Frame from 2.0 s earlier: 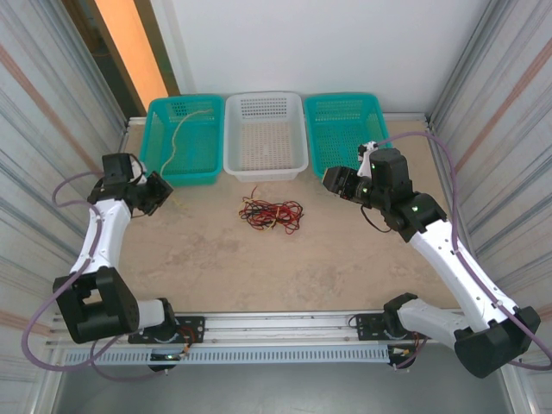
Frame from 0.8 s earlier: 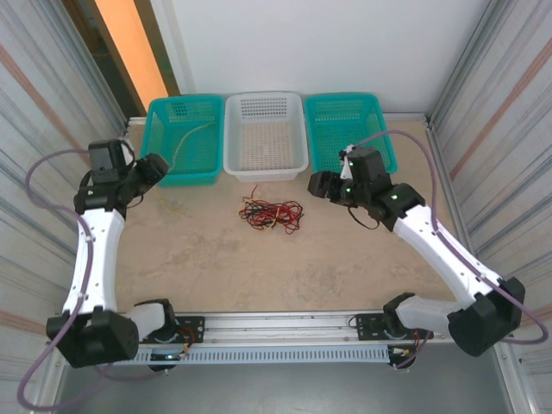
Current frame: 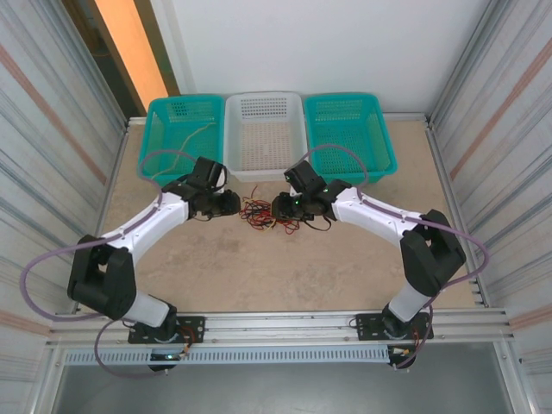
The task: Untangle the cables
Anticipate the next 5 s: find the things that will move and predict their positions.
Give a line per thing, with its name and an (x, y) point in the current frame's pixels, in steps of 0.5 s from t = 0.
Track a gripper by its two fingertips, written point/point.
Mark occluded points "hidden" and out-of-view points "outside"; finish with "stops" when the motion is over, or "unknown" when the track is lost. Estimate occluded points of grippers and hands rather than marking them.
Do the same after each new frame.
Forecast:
yellow cable: (267, 214) (267, 214) (270, 214) (266, 198) (263, 198) (261, 197) (252, 197) (242, 198) (243, 189) (244, 180) (231, 164)
black cable: (274, 216) (274, 216) (278, 216) (285, 215) (282, 216) (283, 217) (284, 217) (285, 217) stops
red cable: (277, 216) (277, 216) (279, 216) (287, 213) (285, 215) (287, 215) (287, 214) (288, 214) (288, 216) stops
robot's left gripper: (230, 208)/(238, 207) (236, 205)/(243, 205) (246, 203)/(246, 203) (256, 178)/(257, 178) (259, 176)/(260, 176) (260, 174)/(260, 174) (257, 172)/(257, 172) (174, 173)/(175, 173) (197, 170)/(197, 170) (226, 150)/(227, 150) (217, 132)/(218, 132)
robot's right gripper: (275, 211)/(285, 213) (273, 215)/(283, 217) (274, 212)/(285, 213) (277, 206)/(292, 207) (279, 204)/(296, 206) (268, 205)/(281, 207) (271, 206)/(271, 206) (339, 211)/(339, 211) (330, 210)/(345, 218) (278, 201)/(296, 204) (273, 216)/(287, 219)

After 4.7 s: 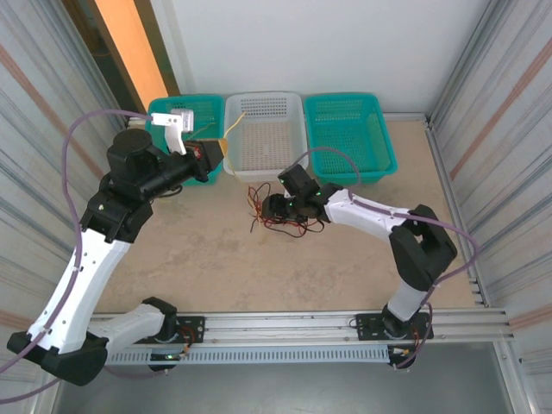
yellow cable: (244, 177) (221, 155) (195, 139) (164, 128) (136, 99) (161, 130) (179, 141) (188, 135) (184, 140) (181, 145) (179, 148)
black cable: (285, 221) (287, 222) (288, 223) (287, 224) (287, 224) (287, 224) (287, 224) (287, 224) (288, 224) (289, 224) (288, 232)
red cable: (289, 218) (291, 219) (292, 220) (292, 222) (292, 222) (292, 222) (292, 222) (292, 222) (293, 221) (294, 221) (295, 229)
robot's left gripper: (225, 143)/(226, 143) (198, 115)/(198, 115) (132, 100)/(133, 99) (113, 112)/(114, 112) (85, 102)/(85, 101) (114, 126)/(114, 126) (138, 151)/(146, 130) (159, 132)/(177, 123) (244, 218)/(257, 220) (253, 225)/(267, 228) (241, 223)/(257, 224)
robot's right gripper: (266, 211)/(284, 213) (281, 219)/(293, 222) (282, 221)/(294, 224) (274, 217)/(288, 218) (279, 210)/(294, 211) (283, 207)/(298, 208) (286, 207)/(302, 208) (296, 204)/(313, 206) (298, 217)/(315, 219) (290, 213)/(304, 215) (297, 228)/(300, 228)

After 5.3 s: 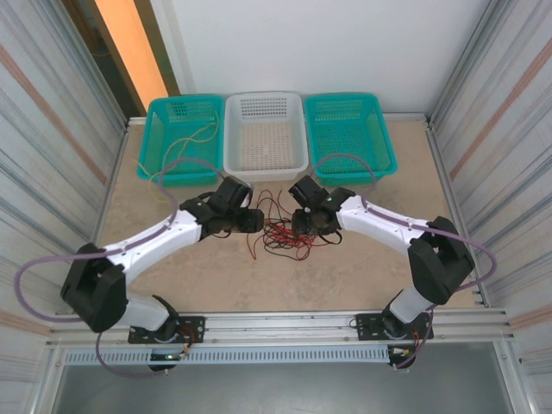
black cable: (278, 223) (278, 223) (278, 223) (278, 223) (278, 223) (277, 216) (276, 205) (274, 191) (269, 172) (273, 164) (282, 169)
black cable: (287, 240) (287, 240) (287, 240) (287, 240) (287, 240) (283, 239) (275, 238) (267, 238) (258, 228) (266, 229) (278, 234)
red cable: (273, 229) (273, 229) (273, 229) (273, 229) (273, 229) (270, 229) (263, 229) (257, 228) (253, 217) (260, 219) (271, 223)
red cable: (295, 236) (295, 236) (295, 236) (295, 236) (295, 236) (291, 236) (284, 234) (276, 233) (272, 228) (281, 229) (292, 232)
robot's left gripper: (245, 221)/(260, 222) (252, 203)/(261, 204) (253, 199)/(263, 199) (258, 201)/(259, 201) (254, 204)/(259, 205) (258, 197)/(259, 197) (268, 169)/(268, 169) (260, 158)/(260, 158) (242, 134)/(242, 134) (253, 133)/(253, 133) (257, 135)/(258, 135)
robot's right gripper: (299, 227)/(313, 227) (297, 219)/(313, 218) (299, 214)/(316, 214) (300, 213)/(318, 213) (302, 207)/(321, 208) (302, 205)/(321, 206) (294, 199)/(315, 199) (279, 216)/(298, 217) (289, 229)/(300, 230) (269, 202)/(290, 195) (266, 187)/(270, 186)

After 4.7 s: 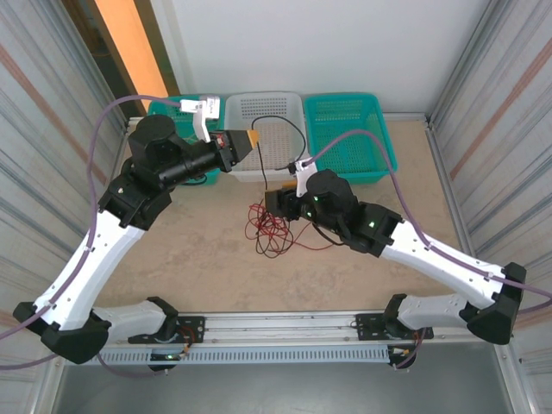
black cable: (277, 165) (286, 172) (295, 180) (303, 181) (306, 172) (307, 169) (308, 170) (372, 120) (379, 108) (368, 114) (354, 139)
black cable: (273, 235) (282, 233) (291, 231) (295, 233) (292, 238) (291, 241) (291, 241) (288, 239) (285, 239) stops
red cable: (266, 223) (274, 223) (283, 222) (287, 225) (283, 232) (282, 235) (282, 235) (277, 235) (271, 239) (266, 243) (265, 244)
red cable: (287, 232) (296, 232) (304, 232) (309, 233) (309, 236) (309, 237) (309, 237) (305, 239) (302, 239) stops
robot's left gripper: (257, 135)/(257, 135) (256, 134)/(256, 134) (257, 205)/(275, 203) (269, 212)/(281, 209) (273, 203)/(287, 205) (289, 197)/(297, 204) (296, 199)/(297, 199) (275, 220)/(275, 221) (258, 210)/(276, 216) (248, 203)/(268, 209) (246, 198)/(266, 203)
robot's right gripper: (267, 192)/(283, 186) (267, 186)/(268, 186) (285, 170)/(285, 170) (292, 166)/(293, 166) (310, 146)/(311, 146) (305, 150)/(306, 150) (306, 152)/(306, 152) (352, 110)/(352, 110) (355, 98)/(356, 98) (353, 96)/(353, 96) (342, 109)/(355, 119)

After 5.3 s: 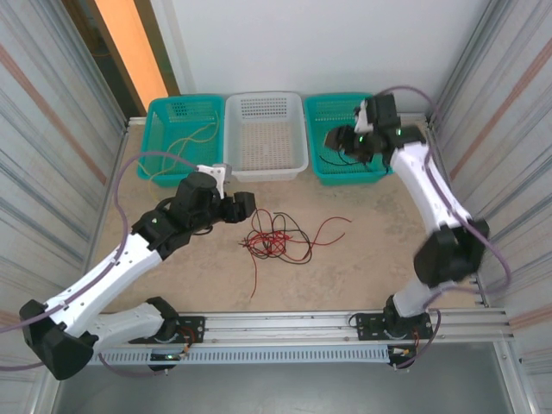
red cable: (264, 244) (264, 244) (264, 244) (266, 248) (269, 237) (282, 222) (300, 212) (310, 204) (305, 203) (296, 205) (289, 204)
red cable: (300, 239) (300, 239) (300, 239) (297, 244) (285, 247) (282, 250) (290, 256) (295, 260) stops
robot's left gripper: (234, 199)/(254, 199) (248, 217)/(261, 217) (250, 220)/(263, 219) (250, 223)/(263, 221) (251, 223)/(264, 222) (260, 216)/(277, 214) (261, 219)/(279, 218) (255, 224)/(271, 222) (255, 193)/(272, 198) (276, 192)/(288, 203) (289, 200)/(289, 200)
robot's right gripper: (329, 143)/(344, 150) (293, 229)/(311, 231) (278, 230)/(291, 230) (287, 237)/(292, 236) (286, 219)/(287, 219) (287, 212)/(288, 212) (294, 203)/(295, 203) (334, 174)/(334, 174) (322, 178)/(322, 178) (310, 183)/(310, 183) (307, 184)/(307, 184)

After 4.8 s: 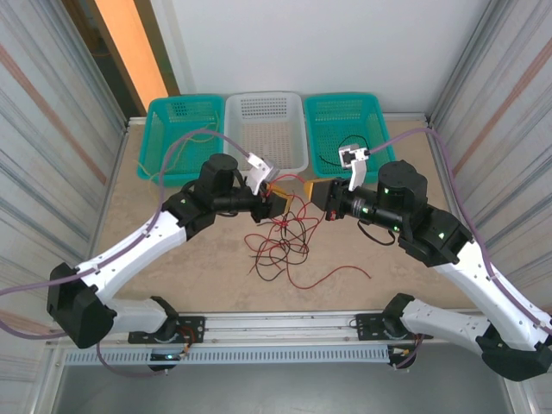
black cable: (281, 244) (280, 244) (278, 243) (276, 242) (273, 241) (271, 239) (271, 233) (269, 230) (276, 236) (280, 238) (292, 248)
red cable: (292, 208) (286, 199) (280, 194) (273, 189) (269, 186) (262, 181) (243, 169) (237, 166) (248, 172) (248, 173) (241, 166)
robot's left gripper: (286, 196)/(291, 202) (275, 188)/(275, 188) (260, 186)/(261, 186) (263, 183)/(263, 183) (251, 176)/(252, 176) (253, 177)/(254, 177) (230, 162)/(231, 162) (223, 158)/(223, 158) (237, 163)/(237, 163) (236, 163)/(237, 162) (228, 155)/(228, 155)
robot's right gripper: (307, 185)/(307, 185) (323, 181)/(333, 181) (290, 212)/(308, 209) (275, 211)/(290, 208) (291, 209)/(309, 205) (274, 224)/(284, 220) (304, 217)/(304, 217) (306, 225)/(318, 226) (265, 208)/(279, 203) (287, 208)/(288, 208) (303, 234)/(320, 234)

